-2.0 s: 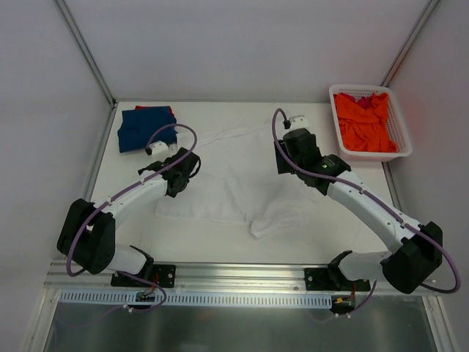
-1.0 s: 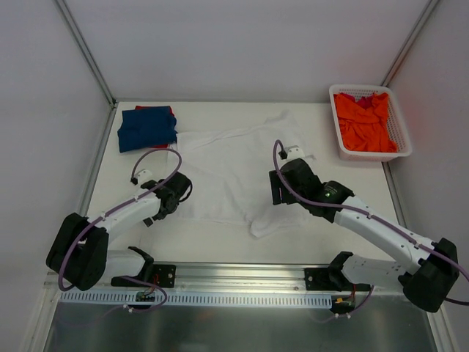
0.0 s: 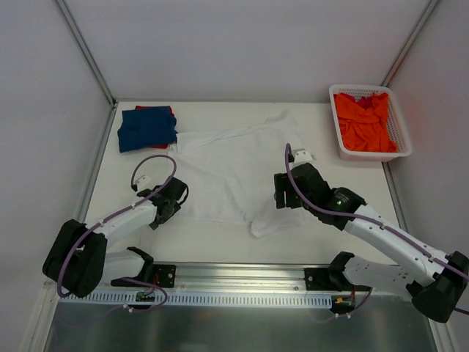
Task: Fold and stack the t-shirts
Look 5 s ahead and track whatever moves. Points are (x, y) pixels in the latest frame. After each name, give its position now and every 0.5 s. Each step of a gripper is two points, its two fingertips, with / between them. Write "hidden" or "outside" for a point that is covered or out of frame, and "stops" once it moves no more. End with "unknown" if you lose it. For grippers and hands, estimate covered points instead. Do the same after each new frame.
robot's left gripper: (155, 220)/(168, 209) (162, 210)/(163, 210) stops
robot's right gripper: (276, 195)/(295, 191) (280, 202)/(298, 198) (277, 228)/(290, 224) (273, 236)/(281, 234) (266, 237)/(273, 234) (260, 234)/(268, 230) (257, 231)/(266, 227) (259, 232)/(265, 229) (263, 230)/(264, 230) (276, 220)/(276, 220) (294, 218)/(294, 218)

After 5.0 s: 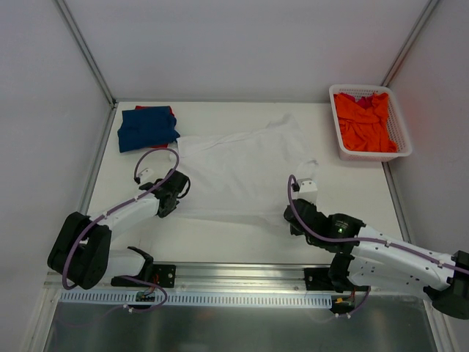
robot's right gripper: (293, 218)/(293, 218) (298, 218)/(298, 218) (298, 218)/(298, 218) (299, 218)/(299, 218) (301, 213)/(301, 213) (299, 214)/(299, 214) (284, 231)/(285, 231) (272, 244)/(277, 242) (261, 249)/(272, 244) (260, 250)/(270, 244) (263, 256)/(271, 252)

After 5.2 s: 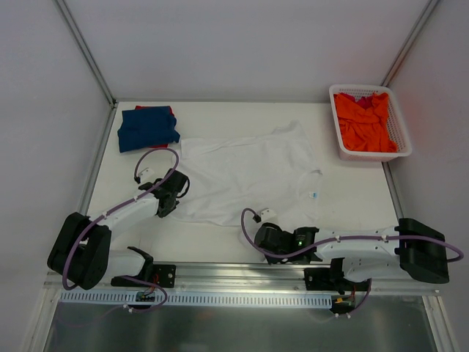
white t-shirt: (248, 184) (248, 183) (247, 179) (247, 174) (248, 171) stops
robot's left gripper: (164, 208)/(164, 208) (163, 205)/(164, 205) (162, 195)/(163, 194) (159, 185)/(159, 184) (162, 173)/(163, 173) (168, 162)/(168, 161) (174, 157)/(174, 157) (178, 154)/(178, 153) (168, 156)/(188, 148) (165, 150)/(187, 140) (169, 177)/(190, 168)
robot's right gripper: (266, 254)/(266, 254) (276, 236)/(276, 236) (299, 217)/(299, 217) (318, 204)/(318, 204) (323, 191)/(323, 191) (322, 186)/(322, 186) (321, 187)/(321, 187) (319, 184)/(319, 184) (312, 181)/(322, 181) (309, 173)/(319, 173) (301, 179)/(311, 178)

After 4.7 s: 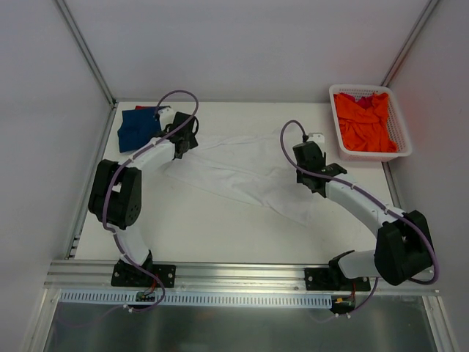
white t-shirt: (250, 169) (250, 169) (253, 172) (258, 182) stops
robot's left gripper: (165, 154)/(186, 144) (170, 180)/(191, 171) (173, 188)/(194, 178) (177, 209)/(199, 199) (177, 202)/(200, 192) (178, 168)/(198, 161) (167, 179)/(183, 172) (169, 173)/(181, 168) (171, 173)/(180, 169) (173, 172)/(179, 170) (175, 171)/(176, 171)
robot's right gripper: (305, 175)/(315, 175) (300, 183)/(310, 183) (294, 199)/(304, 199) (294, 199)/(303, 199) (294, 195)/(303, 195) (288, 164)/(298, 163) (289, 166)/(299, 165) (288, 171)/(298, 170) stops

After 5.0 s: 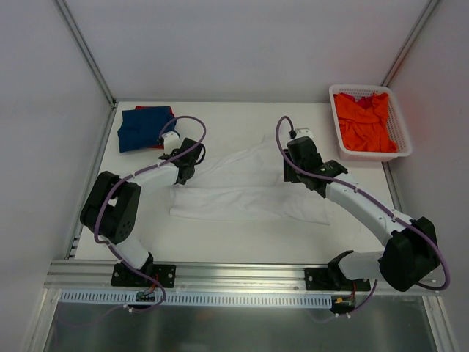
robot's left gripper: (175, 171)/(176, 171) (174, 171)/(175, 171) (175, 170)/(176, 170) (175, 168)/(176, 168) (176, 166)/(177, 166) (177, 167)/(177, 166) (177, 167)/(178, 167) (177, 166)/(177, 166) (176, 164)/(177, 164) (175, 157)/(175, 157) (168, 148)/(169, 148)
robot's right gripper: (287, 173)/(297, 172) (284, 158)/(293, 158) (285, 131)/(294, 131) (285, 126)/(296, 127) (280, 124)/(289, 126) (280, 123)/(285, 124) (277, 128)/(284, 130) (287, 133)/(287, 133) (290, 131)/(290, 131) (291, 120)/(291, 120) (300, 123)/(300, 123)

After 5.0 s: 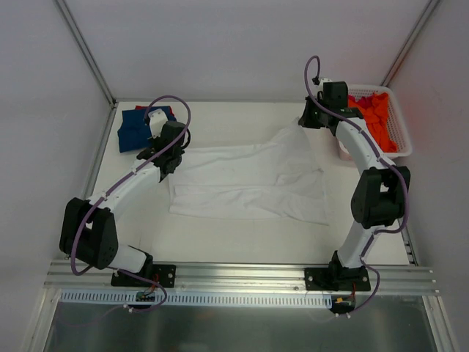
white t-shirt: (251, 177) (251, 183) (251, 191) (250, 197) (250, 199) stops
robot's left gripper: (168, 148)/(169, 148) (163, 156)/(164, 156) (163, 165)/(164, 165) (164, 173)/(165, 173) (171, 181)/(172, 180) (171, 189)/(171, 188) (168, 196)/(169, 196) (158, 200)/(175, 193) (159, 181)/(178, 173) (171, 177)/(188, 173) (177, 188)/(194, 184)
robot's right gripper: (300, 123)/(300, 123) (308, 139)/(308, 139) (311, 164)/(311, 164) (311, 185)/(311, 185) (309, 198)/(309, 198) (314, 205)/(314, 205) (316, 216)/(316, 216) (312, 220)/(320, 222) (308, 207)/(316, 208) (292, 198)/(301, 198) (287, 196)/(296, 195)

